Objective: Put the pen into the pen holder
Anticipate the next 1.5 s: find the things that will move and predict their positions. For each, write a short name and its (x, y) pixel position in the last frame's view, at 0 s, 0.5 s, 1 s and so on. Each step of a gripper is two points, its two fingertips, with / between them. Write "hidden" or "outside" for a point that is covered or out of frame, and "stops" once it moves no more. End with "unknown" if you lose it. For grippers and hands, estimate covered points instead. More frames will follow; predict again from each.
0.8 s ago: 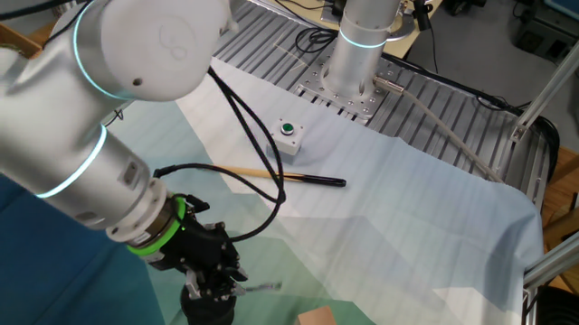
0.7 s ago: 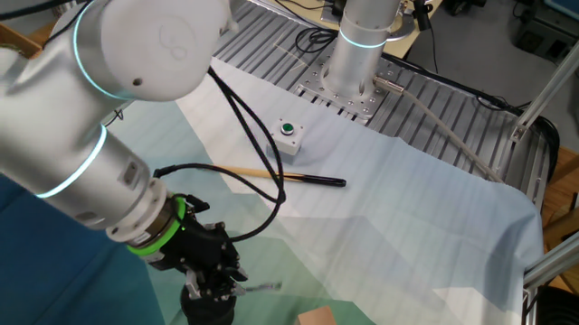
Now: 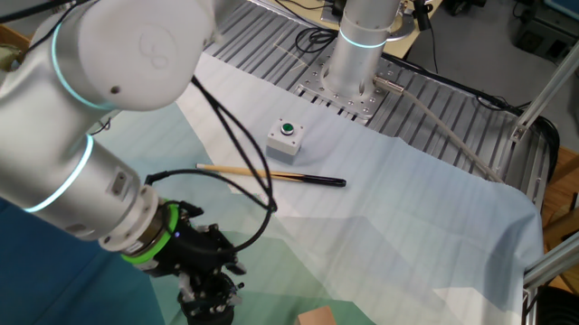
gripper: (242, 296)/(245, 273) (240, 282)/(239, 260) (238, 258)/(238, 258) (220, 253)/(220, 253)

